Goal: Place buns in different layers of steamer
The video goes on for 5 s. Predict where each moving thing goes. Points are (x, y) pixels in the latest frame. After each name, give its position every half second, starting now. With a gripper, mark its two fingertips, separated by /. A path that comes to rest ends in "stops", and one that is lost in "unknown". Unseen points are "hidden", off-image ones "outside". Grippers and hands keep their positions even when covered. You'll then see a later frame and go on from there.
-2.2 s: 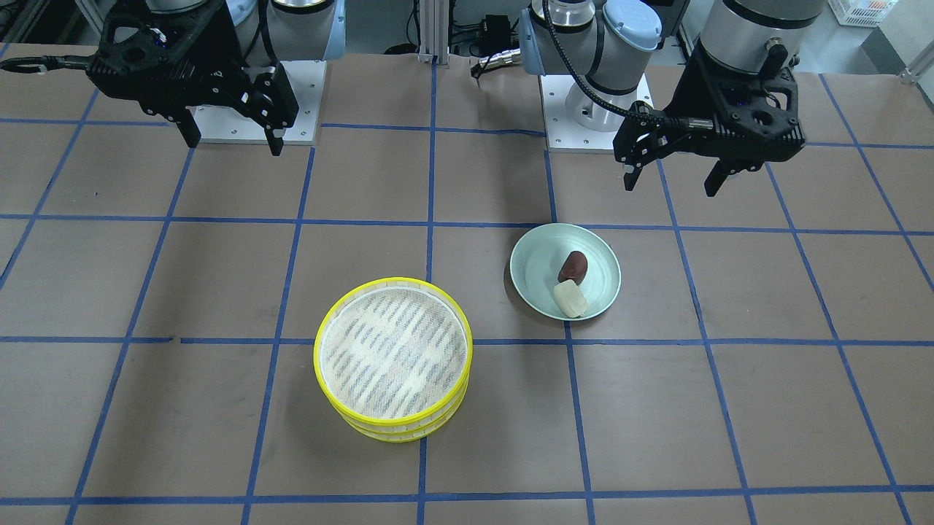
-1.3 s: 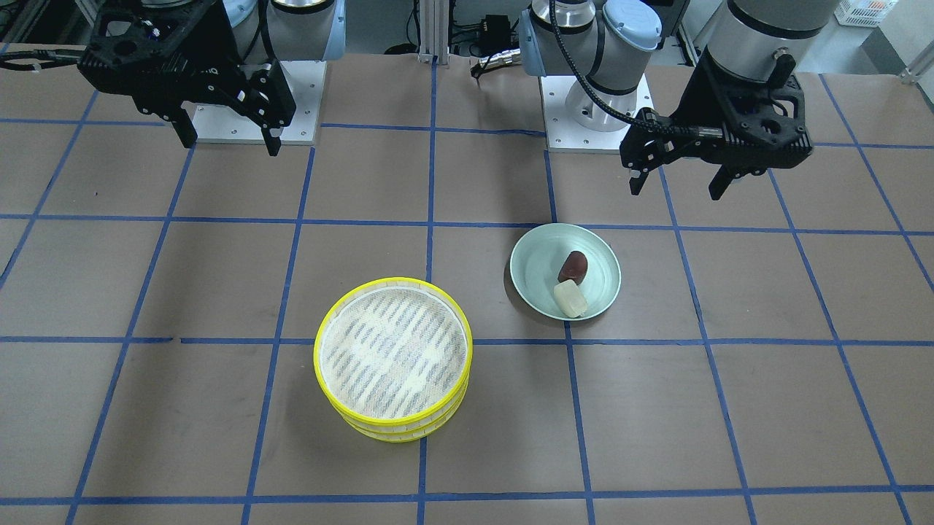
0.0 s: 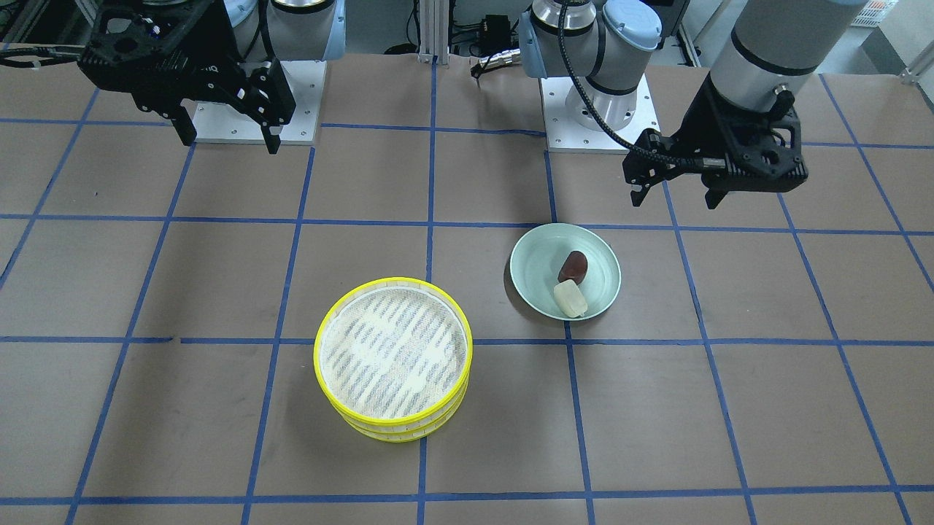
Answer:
yellow-rimmed steamer layer with cloth liner: (394, 354) (394, 354) (394, 354) (394, 355) (393, 357) (392, 360) (379, 336) (346, 270) (316, 186) (297, 132) (282, 135)
white bun: (571, 298) (571, 298) (571, 298) (571, 298) (571, 298) (571, 298) (573, 301) (579, 311) (559, 326) (506, 349) (453, 366)
robot's left gripper: (705, 204)/(638, 202) (679, 225)/(619, 228) (645, 247)/(592, 255) (619, 263)/(571, 272) (605, 278)/(559, 288) (594, 289)/(552, 299) (582, 294)/(554, 300) (575, 301)/(568, 302) (569, 317)/(562, 317) (504, 347)/(499, 346) (451, 364)/(447, 363)
robot's right gripper: (273, 152)/(196, 144) (274, 153)/(197, 145) (287, 218)/(212, 211) (330, 315)/(266, 309) (341, 346)/(291, 337) (328, 350)/(310, 347) (317, 339)/(311, 338) (278, 267)/(272, 267) (222, 154)/(215, 153) (204, 117)/(197, 116) (191, 121)/(183, 120)

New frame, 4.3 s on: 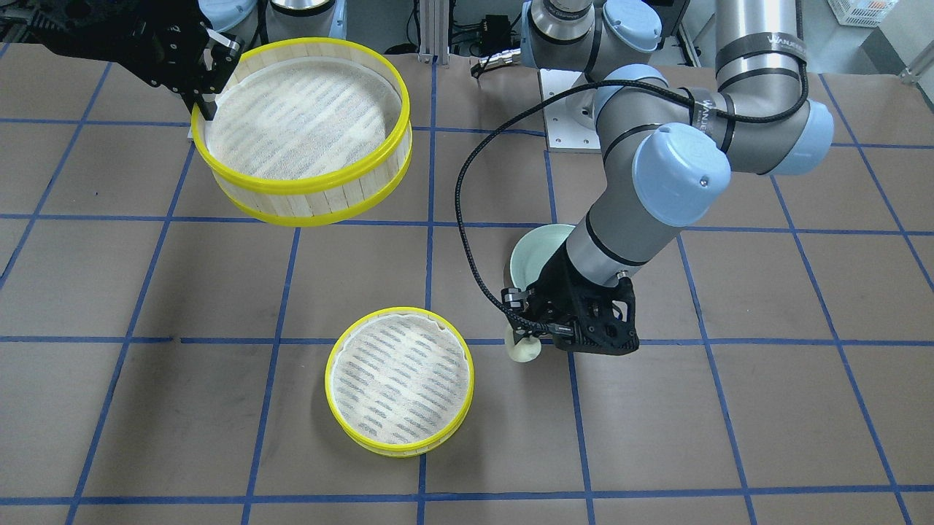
yellow-rimmed steamer layer with cloth liner: (302, 131) (286, 134) (275, 134) (273, 130) (274, 159) (274, 191) (317, 246) (363, 303) (401, 353) (396, 360) (398, 363)
white bun: (522, 344) (470, 361) (430, 374) (421, 381) (416, 385) (412, 389) hidden hidden hidden hidden hidden
robot's left gripper: (523, 339)/(519, 339) (468, 360)/(463, 359) (429, 375)/(424, 374) (428, 373)/(383, 362) (436, 372)/(382, 358) (481, 373)/(425, 362) (563, 352)/(506, 338) (606, 314)/(551, 297) (601, 269)/(552, 252) (602, 254)/(556, 237) (600, 265)/(555, 248)
robot's right gripper: (210, 118)/(202, 117) (194, 120)/(187, 119) (181, 121)/(174, 120) (182, 117)/(175, 116) (182, 117)/(174, 116) (184, 173)/(177, 172) (256, 261)/(249, 261) (314, 314)/(307, 314) (325, 343)/(318, 342) (319, 351)/(313, 350) (321, 356)/(316, 355)

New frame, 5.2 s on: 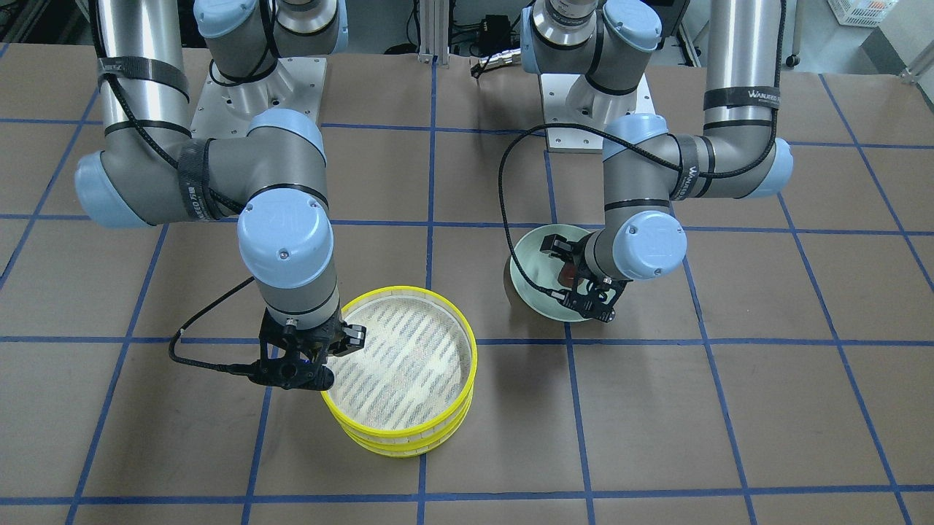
yellow-rimmed steamer layer with cloth liner: (398, 365) (400, 366) (400, 364) (404, 346) (407, 332) (407, 329) (405, 332) (403, 335) stops
yellow-rimmed steamer layer with mesh liner: (398, 382) (398, 382) (399, 382) (401, 366) (403, 355) stops
brown bun: (571, 271) (569, 272) (568, 275) (588, 287) (605, 298) (614, 302) (623, 290) (632, 277) (637, 267) (624, 264) (611, 262)
robot's left gripper: (597, 269)/(554, 253) (591, 270)/(551, 255) (581, 270)/(565, 264) (592, 282)/(584, 279) (609, 291)/(603, 289) (621, 295)/(615, 293) (640, 278)/(633, 276) (652, 264)/(644, 262) (647, 258)/(640, 256) (647, 250)/(639, 248) (627, 248)/(620, 246)
robot's right gripper: (324, 356)/(318, 356) (328, 357)/(322, 356) (328, 352)/(322, 351) (333, 338)/(327, 338) (334, 314)/(328, 313) (335, 319)/(329, 318) (333, 328)/(327, 327) (331, 325)/(325, 324) (340, 321)/(314, 318) (334, 239)/(263, 232) (310, 143)/(232, 134)

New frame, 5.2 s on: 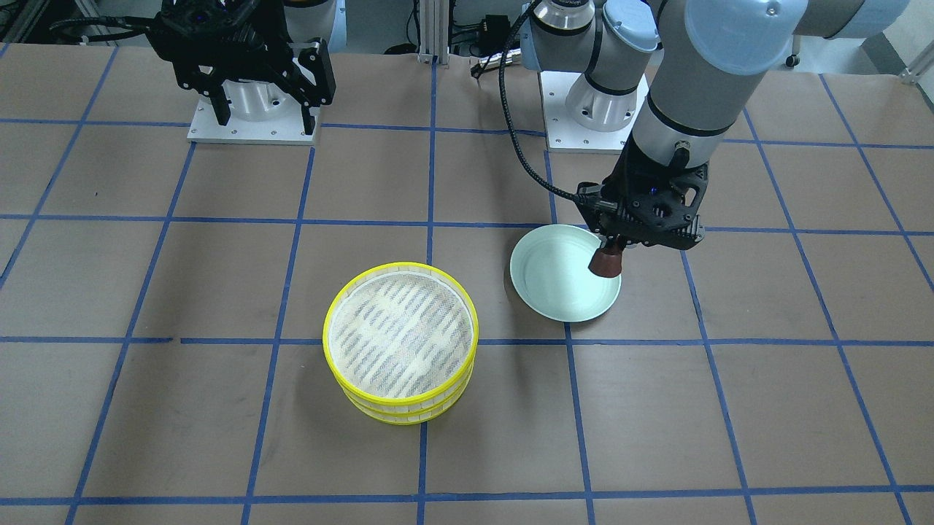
brown bun: (606, 261) (551, 277) (497, 292) (451, 306) (437, 314) (423, 321) (416, 316) stops
robot's left gripper: (613, 253)/(606, 251) (564, 275)/(557, 274) (509, 279)/(502, 278) (448, 301)/(441, 300) (419, 312)/(412, 311) (439, 314)/(385, 310) (448, 310)/(385, 303) (512, 291)/(448, 277) (614, 251)/(547, 240) (675, 210)/(607, 203) (690, 181)/(618, 174)
robot's right gripper: (308, 133)/(230, 125) (310, 129)/(233, 121) (310, 129)/(232, 120) (309, 130)/(231, 121) (310, 130)/(232, 121) (310, 130)/(232, 121) (313, 136)/(236, 128) (327, 139)/(252, 136) (309, 145)/(233, 142) (287, 145)/(209, 141) (286, 143)/(209, 139)

